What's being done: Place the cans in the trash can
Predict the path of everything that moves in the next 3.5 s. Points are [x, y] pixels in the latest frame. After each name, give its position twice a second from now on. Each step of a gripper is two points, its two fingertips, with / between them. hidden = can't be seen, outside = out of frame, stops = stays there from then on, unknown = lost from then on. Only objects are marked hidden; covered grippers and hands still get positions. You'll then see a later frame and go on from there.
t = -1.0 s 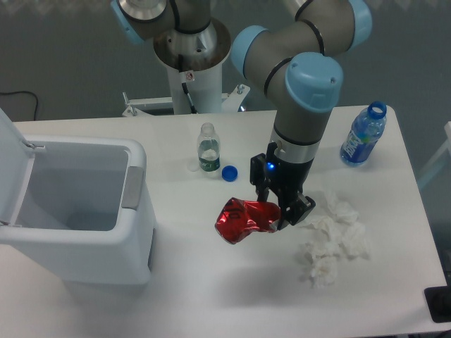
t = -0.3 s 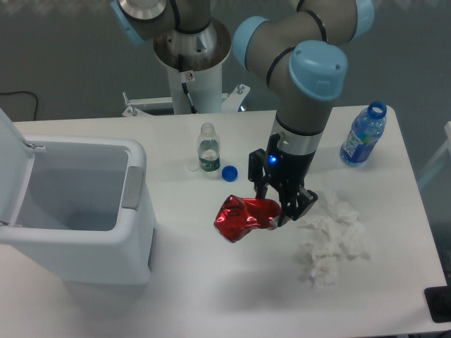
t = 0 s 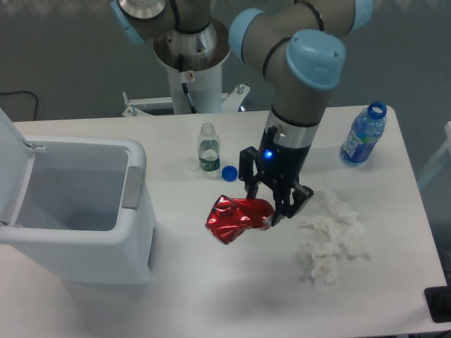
crushed red can: [238, 218] [218, 208] [174, 187] [116, 172] [87, 184] [94, 230] [89, 223] [93, 219]
gripper: [272, 221]/[253, 206] [254, 207]/[231, 193] [213, 189]/[186, 175] [155, 172]/[129, 156] [113, 174]/[90, 156] [115, 178]/[80, 148] [119, 179]/[84, 148] [195, 181]/[153, 158]

